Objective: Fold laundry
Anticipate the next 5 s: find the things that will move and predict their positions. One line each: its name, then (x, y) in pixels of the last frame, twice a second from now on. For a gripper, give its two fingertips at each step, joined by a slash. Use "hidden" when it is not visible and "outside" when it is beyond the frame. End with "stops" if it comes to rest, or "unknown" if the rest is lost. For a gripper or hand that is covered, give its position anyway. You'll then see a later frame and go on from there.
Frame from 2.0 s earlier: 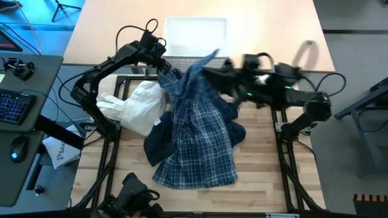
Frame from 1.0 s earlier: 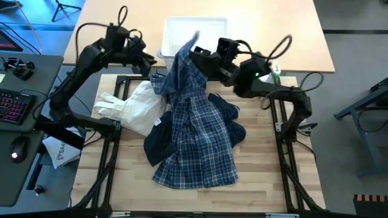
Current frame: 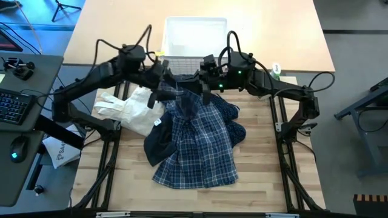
blue plaid shirt: (194, 136) (193, 135) (191, 135) (191, 134) (191, 134) (191, 134) (191, 135) (193, 140) (204, 150) stops
plain dark navy garment: (164, 138) (164, 138) (164, 138) (164, 138) (164, 138) (164, 138) (164, 138) (164, 141) (163, 148) stops
navy dotted garment: (226, 121) (226, 121) (226, 121) (226, 121) (226, 121) (226, 121) (226, 122) (229, 127) (239, 140) (241, 143) (241, 143)
robot's left gripper: (184, 87)/(180, 98) (163, 87)/(163, 88) (121, 69)/(121, 69) (146, 79)/(146, 79) (163, 82)/(163, 82) (162, 81)/(162, 81) (162, 82)/(162, 82) (162, 83)/(162, 84) (157, 87)/(157, 87) (160, 95)/(163, 98) (167, 95)/(172, 98)
robot's right gripper: (179, 82)/(179, 82) (180, 79)/(181, 78) (201, 126)/(207, 121) (227, 173)/(233, 172) (239, 181)/(240, 181) (239, 184)/(240, 184) (224, 167)/(230, 165) (235, 187)/(235, 187) (251, 196)/(251, 196) (248, 179)/(255, 178) (247, 130)/(252, 128)

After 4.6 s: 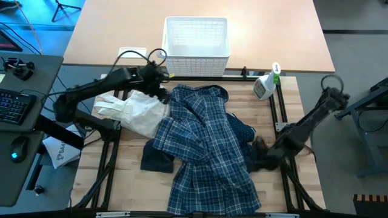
blue plaid shirt: (206, 153) (206, 153) (206, 153) (206, 153) (206, 153) (206, 153) (207, 153) (207, 151) (206, 147) (205, 144) (205, 143)
robot's left gripper: (164, 93)/(168, 96) (167, 94)/(173, 96) (174, 96)/(179, 99) (185, 85)/(185, 85) (181, 77)/(181, 77) (171, 95)/(175, 98) (182, 97)/(182, 97) (194, 73)/(194, 73) (194, 67)/(194, 67) (183, 62)/(185, 66) (184, 74)/(185, 77)
robot's right gripper: (247, 169)/(253, 167) (247, 126)/(252, 125) (234, 117)/(239, 117) (224, 107)/(230, 108) (225, 94)/(231, 93) (224, 97)/(230, 95) (224, 98)/(229, 96) (218, 100)/(221, 95) (206, 99)/(211, 96) (205, 92)/(209, 89) (207, 90)/(211, 89)

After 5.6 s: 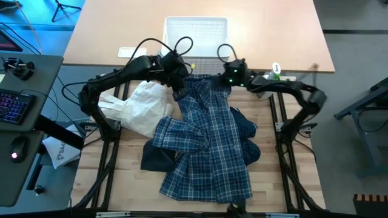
blue plaid shirt: (205, 143) (205, 143) (205, 143) (206, 143) (207, 142) (202, 139) stops
robot's left gripper: (183, 83)/(184, 87) (164, 108)/(166, 110) (151, 129)/(158, 132) (168, 136)/(169, 136) (177, 107)/(177, 107) (136, 77)/(136, 77) (101, 63)/(101, 63) (120, 62)/(120, 62) (116, 44)/(116, 44) (145, 54)/(145, 54) (169, 67)/(169, 67)
robot's right gripper: (210, 77)/(212, 77) (227, 84)/(230, 83) (230, 88)/(233, 87) (230, 89)/(232, 86) (224, 93)/(226, 90) (215, 76)/(217, 71) (200, 99)/(203, 94) (188, 110)/(192, 109) (173, 107)/(174, 107) (191, 122)/(194, 121) (176, 124)/(177, 123)

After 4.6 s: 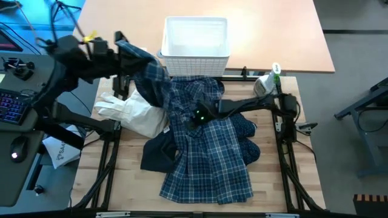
blue plaid shirt: (200, 137) (201, 137) (201, 139) (204, 139) (204, 139) (204, 139) (205, 141) stops
robot's left gripper: (152, 58)/(152, 58) (168, 70)/(168, 70) (166, 79)/(166, 79) (198, 76)/(198, 76) (205, 77)/(205, 78) (200, 89)/(199, 95) (154, 108)/(158, 113) (163, 109)/(167, 108) (182, 91)/(182, 91) (162, 97)/(165, 97) (172, 100)/(176, 99)
robot's right gripper: (187, 125)/(189, 123) (184, 124)/(186, 123) (213, 109)/(217, 104) (209, 94)/(214, 84) (202, 92)/(207, 83) (210, 80)/(210, 80) (232, 98)/(232, 98) (233, 110)/(233, 110) stops

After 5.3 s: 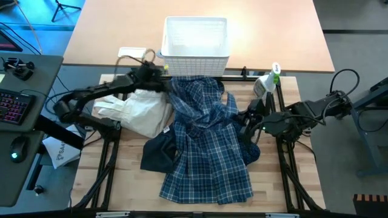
robot's left gripper: (172, 87)/(172, 87) (167, 65)/(167, 65) (180, 91)/(180, 91) (180, 92)/(180, 92) (193, 84)/(193, 84) (189, 95)/(191, 96) (173, 82)/(177, 84) (168, 83)/(174, 84) (176, 83)/(176, 83) (167, 78)/(168, 79) (162, 79)/(168, 81)
robot's right gripper: (229, 116)/(229, 116) (193, 127)/(193, 127) (203, 153)/(203, 153) (231, 126)/(231, 126) (249, 88)/(249, 88) (244, 98)/(244, 98) (246, 112)/(246, 112) stops

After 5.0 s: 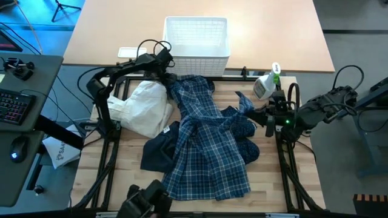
blue plaid shirt: (206, 142) (206, 142) (206, 142) (201, 134) (203, 133) (204, 131) (202, 135) (201, 136) (203, 136) (200, 137) (199, 137)
robot's left gripper: (162, 79)/(168, 81) (168, 84)/(173, 84) (177, 71)/(177, 71) (182, 50)/(182, 50) (171, 65)/(173, 67) (164, 56)/(168, 59) (163, 65)/(166, 68) (173, 96)/(172, 102) (177, 98)/(176, 106) (166, 102)/(166, 102) (171, 93)/(171, 93)
robot's right gripper: (244, 112)/(244, 112) (244, 112)/(244, 112) (244, 112)/(244, 112) (236, 138)/(236, 138) (242, 126)/(242, 126) (230, 104)/(230, 104) (229, 123)/(229, 123) (223, 125)/(223, 125) (238, 121)/(238, 121) (225, 124)/(225, 124) (205, 159)/(205, 159)

